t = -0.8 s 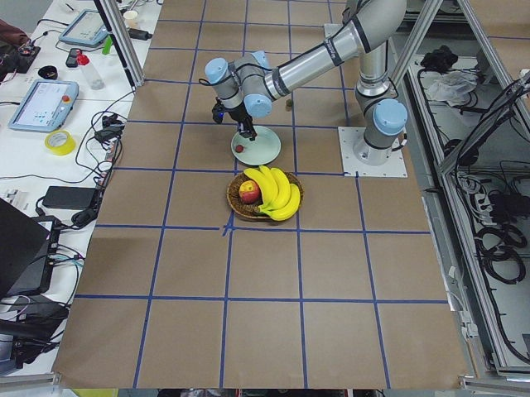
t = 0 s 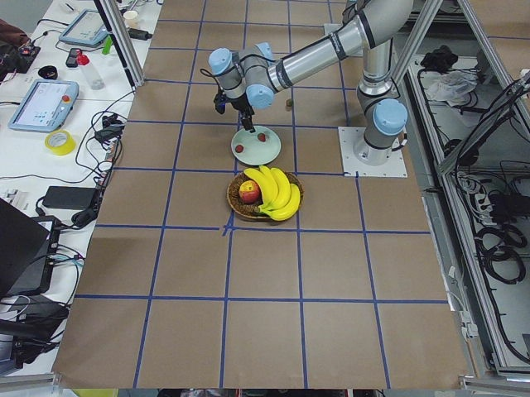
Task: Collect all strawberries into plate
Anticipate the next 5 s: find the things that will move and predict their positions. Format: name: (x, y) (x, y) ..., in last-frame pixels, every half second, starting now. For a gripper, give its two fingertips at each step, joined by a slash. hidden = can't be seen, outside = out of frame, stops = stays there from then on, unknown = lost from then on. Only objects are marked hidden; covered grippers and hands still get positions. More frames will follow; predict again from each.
red strawberry: (289, 103) (289, 103) (289, 103) (289, 103) (288, 103) (286, 101) (285, 99) (277, 108) (266, 123) (255, 137) (256, 156)
robot's left gripper: (255, 126)/(252, 111) (272, 102)/(265, 89) (284, 103)/(278, 91) (289, 106)/(284, 94) (290, 108)/(286, 96) (289, 106)/(286, 99) (286, 104)/(284, 99) (265, 101)/(263, 96) (251, 128)/(250, 122) (254, 142)/(254, 134) (245, 135)/(245, 119)

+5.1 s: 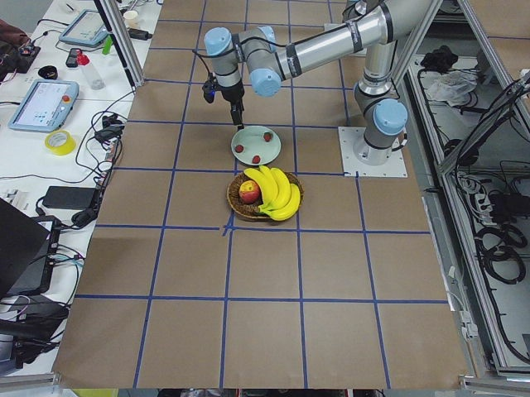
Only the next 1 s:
robot's left gripper: (243, 131)/(242, 114) (242, 90)/(240, 74) (251, 67)/(248, 52)

